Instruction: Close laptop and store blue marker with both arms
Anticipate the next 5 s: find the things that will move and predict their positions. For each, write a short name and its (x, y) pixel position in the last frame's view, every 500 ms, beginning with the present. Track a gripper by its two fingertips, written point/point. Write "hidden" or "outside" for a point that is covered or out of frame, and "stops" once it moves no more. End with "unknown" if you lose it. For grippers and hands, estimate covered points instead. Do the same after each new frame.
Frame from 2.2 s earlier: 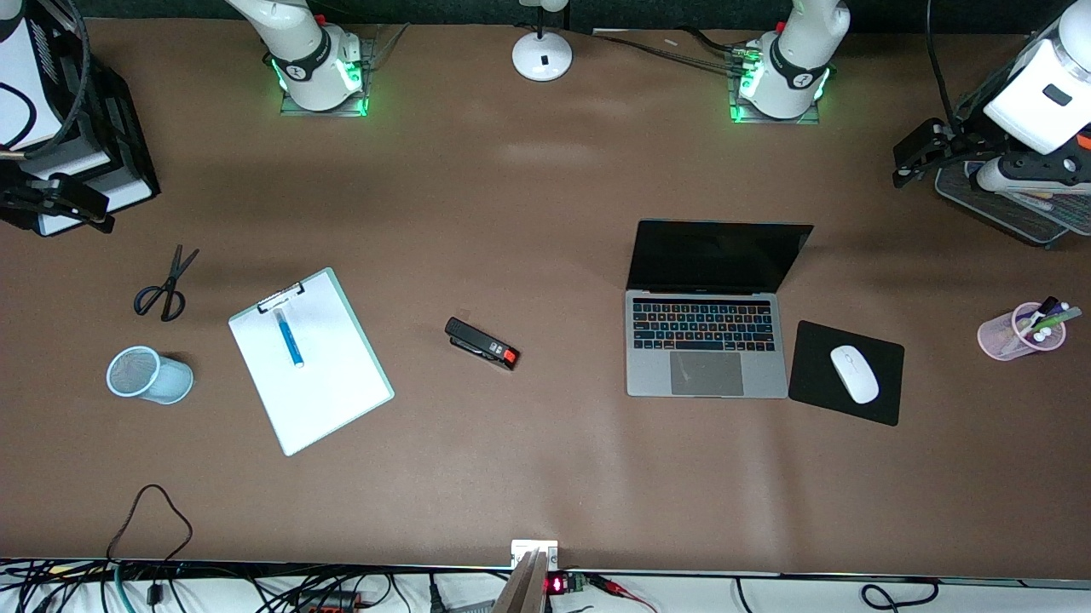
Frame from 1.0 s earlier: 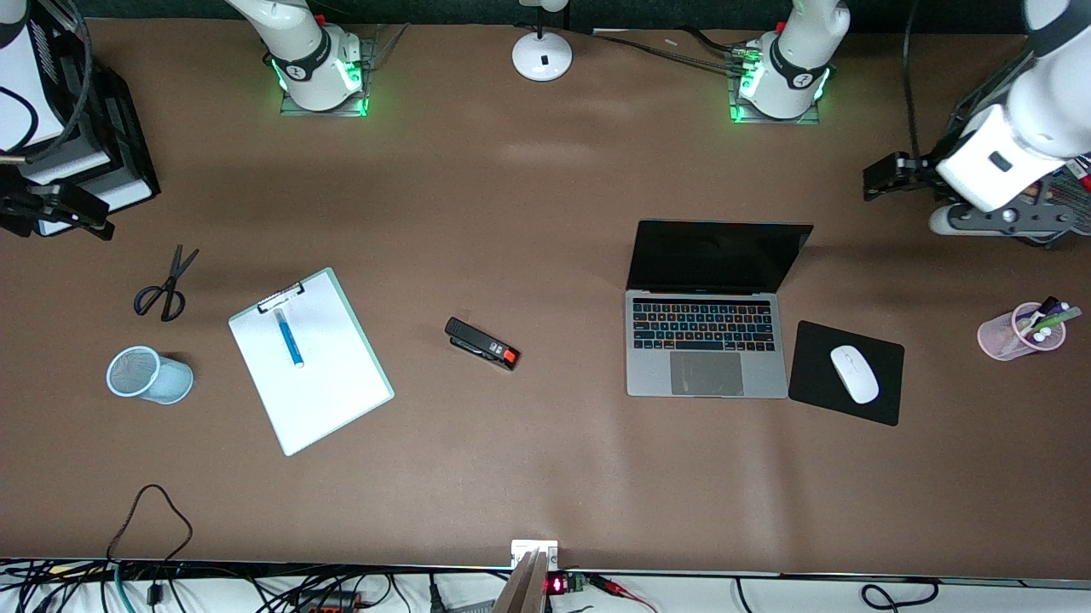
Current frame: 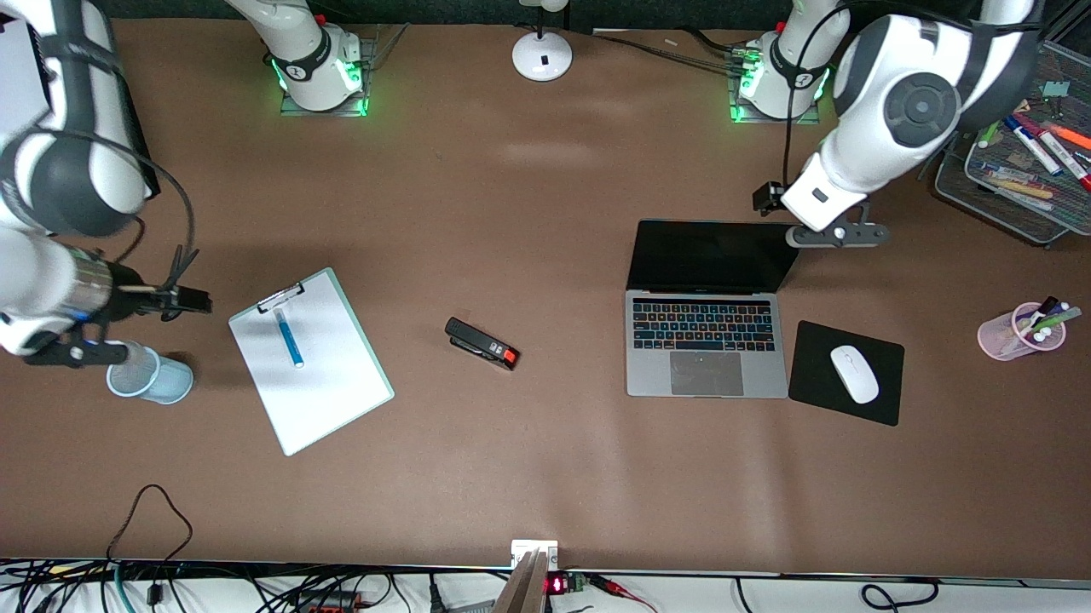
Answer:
silver laptop: (711, 308) (711, 308) (711, 309) (711, 313) (710, 324) (709, 332) (708, 340) stops
robot's left gripper: (764, 211)/(818, 210) (750, 207)/(803, 207) (729, 214)/(779, 213) (721, 229)/(771, 229) (724, 259)/(773, 259) (733, 312)/(778, 307) (733, 340)/(774, 333) (722, 339)/(761, 331) (717, 340)/(754, 331) (718, 342)/(756, 333) (731, 336)/(773, 328)
robot's right gripper: (151, 307)/(207, 307) (223, 343)/(274, 337) (239, 365)/(288, 356) (260, 368)/(305, 356) (260, 370)/(303, 356) (268, 371)/(303, 360) (274, 369)/(303, 360) (277, 369)/(301, 360) (281, 367)/(301, 359) stops

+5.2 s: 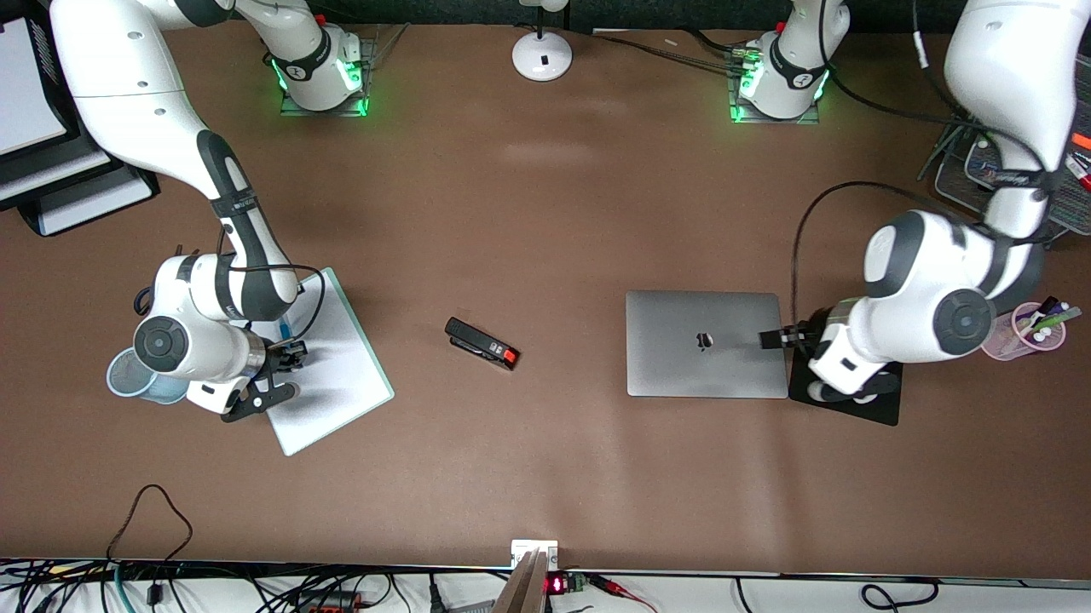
blue marker: (288, 337) (268, 342) (223, 340) (156, 336) (121, 332) (107, 328) (126, 346) (135, 355) (143, 363) stops
robot's left gripper: (761, 339)/(807, 332) (833, 337)/(890, 333) (914, 313)/(980, 312) (927, 294)/(997, 293) (928, 261)/(1005, 261) (914, 230)/(987, 230) (901, 207)/(973, 207) (897, 200)/(968, 200) (897, 200)/(968, 200) (893, 203)/(964, 204) (883, 202)/(954, 204)
robot's right gripper: (288, 368)/(296, 364) (270, 382)/(278, 378) (230, 368)/(239, 362) (172, 353)/(179, 344) (135, 341)/(140, 331) (119, 331)/(123, 320) (139, 344)/(142, 334) (143, 356)/(146, 346) stops

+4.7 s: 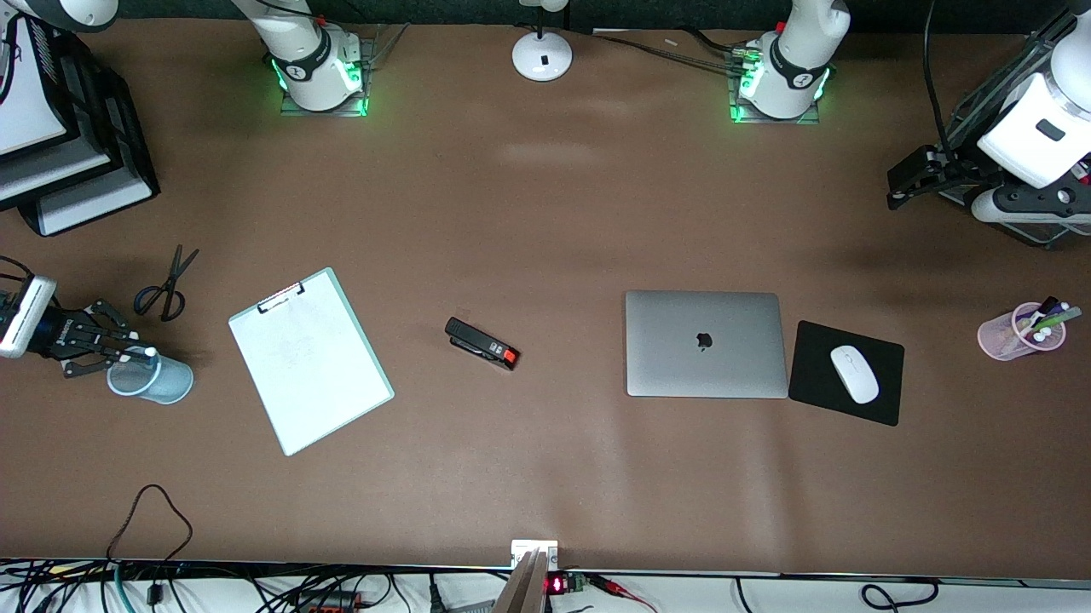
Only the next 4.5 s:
robot's right gripper: (152, 357)/(155, 348) (150, 357)/(154, 348) (137, 367)/(150, 334) (99, 363)/(120, 311) (84, 347)/(113, 292) (127, 316)/(171, 271) (127, 261)/(187, 253) (65, 248)/(131, 258) (48, 220)/(116, 227) (40, 179)/(109, 186)

